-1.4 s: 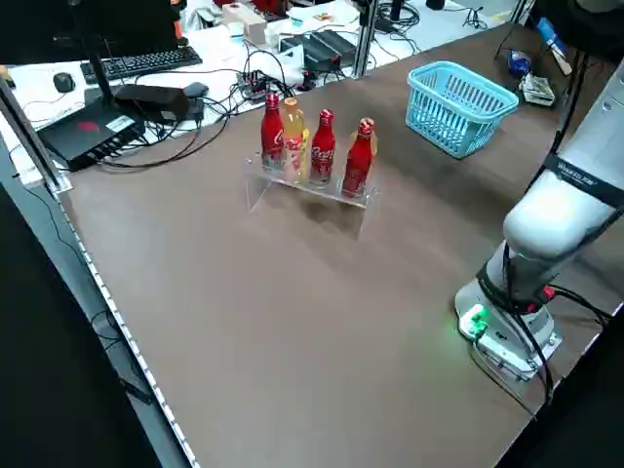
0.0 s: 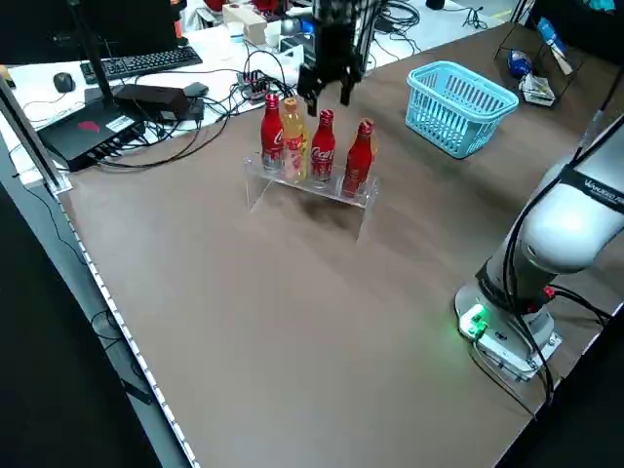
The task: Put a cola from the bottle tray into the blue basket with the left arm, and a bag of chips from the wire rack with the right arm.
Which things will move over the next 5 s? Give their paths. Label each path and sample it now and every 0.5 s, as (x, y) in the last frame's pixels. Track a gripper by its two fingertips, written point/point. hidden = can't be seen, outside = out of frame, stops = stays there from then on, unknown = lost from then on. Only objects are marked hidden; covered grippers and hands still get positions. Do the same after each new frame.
red cola bottle: (323, 150) (323, 150) (324, 149) (325, 148) (326, 135) (328, 99) (355, 78) (396, 65) (428, 59) (440, 70) (452, 81)
left gripper: (312, 116)/(345, 105) (316, 120)/(343, 113) (320, 124)/(341, 121) (324, 126)/(339, 126) (327, 108)/(343, 107) (329, 69)/(345, 68) (357, 47)/(371, 47) (398, 35)/(409, 35) (432, 30)/(441, 30) (445, 45)/(453, 46) (458, 59)/(465, 61)

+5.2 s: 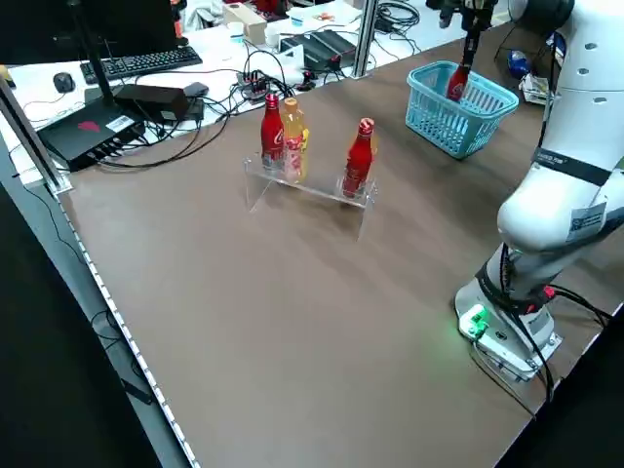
red cola bottle: (457, 86) (460, 97) (464, 107) (466, 116) stops
small teal chip bag: hidden hidden hidden hidden hidden (490, 50) (475, 63) (460, 77) (449, 83) (443, 84) hidden
left gripper: (463, 65)/(470, 67) (465, 80)/(471, 80) (467, 94)/(473, 92) (463, 99)/(468, 96) (434, 65)/(439, 62) (414, 43)/(419, 40) outside outside outside outside outside
right gripper: outside outside outside outside outside (488, 46)/(495, 47) (473, 59)/(480, 60) (458, 72)/(465, 72) (448, 76)/(457, 78) (447, 67)/(459, 71) (467, 40)/(480, 43)

